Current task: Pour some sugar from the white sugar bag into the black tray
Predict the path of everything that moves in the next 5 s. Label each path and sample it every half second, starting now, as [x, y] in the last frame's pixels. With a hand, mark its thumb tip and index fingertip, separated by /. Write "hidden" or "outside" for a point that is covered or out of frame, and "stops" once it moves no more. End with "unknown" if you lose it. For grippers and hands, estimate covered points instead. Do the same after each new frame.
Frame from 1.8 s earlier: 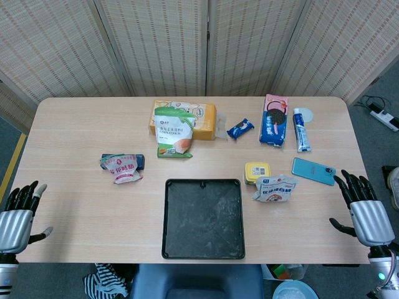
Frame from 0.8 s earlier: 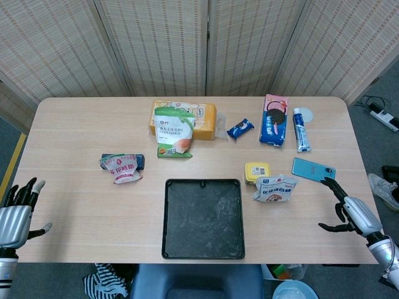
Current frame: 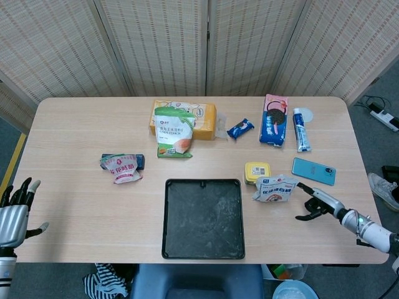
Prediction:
white sugar bag with blue print: [275, 188] [275, 197] [276, 211] [276, 222] [276, 222] [276, 222] [274, 222] [267, 219] [259, 213] stops
right robot hand: [296, 217]/[295, 183] [293, 223]/[286, 188] [298, 235]/[285, 197] [309, 238]/[293, 199] [313, 224]/[295, 189] [306, 218]/[284, 189] [299, 227]/[275, 199] [283, 229]/[258, 200] [274, 225]/[250, 193] [279, 228]/[257, 195] [285, 231]/[266, 197]

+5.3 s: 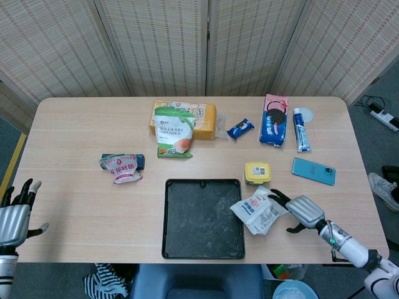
white sugar bag with blue print: [258, 211] [258, 211] [258, 212] [257, 213] [258, 214] [260, 217] [271, 218] [265, 208] [249, 199] [239, 197] [236, 196]
right robot hand: [287, 230]/[268, 196] [279, 223]/[260, 190] [275, 221]/[256, 189] [273, 221]/[255, 191] [273, 221]/[254, 194] [273, 221]/[258, 201] [280, 219]/[268, 201] [274, 209]/[263, 190] [260, 201]/[249, 182] [248, 201]/[235, 183] [242, 201]/[228, 187]

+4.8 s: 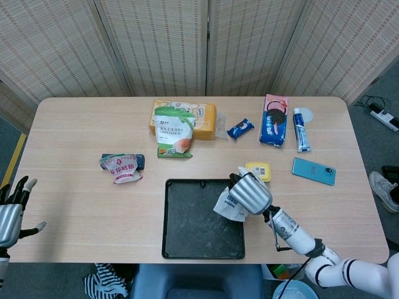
white sugar bag with blue print: [238, 196] [235, 196] [237, 197] [242, 201] [248, 202] [263, 204] [290, 209] [303, 211] [299, 208] stops
right robot hand: [244, 201]/[230, 186] [240, 201]/[226, 188] [242, 202]/[229, 188] [248, 203]/[240, 187] [254, 205]/[250, 186] [269, 207]/[266, 188] [295, 213]/[292, 194] [308, 217]/[305, 197] [306, 218]/[301, 190] [315, 214]/[311, 174] [330, 211]/[335, 169]

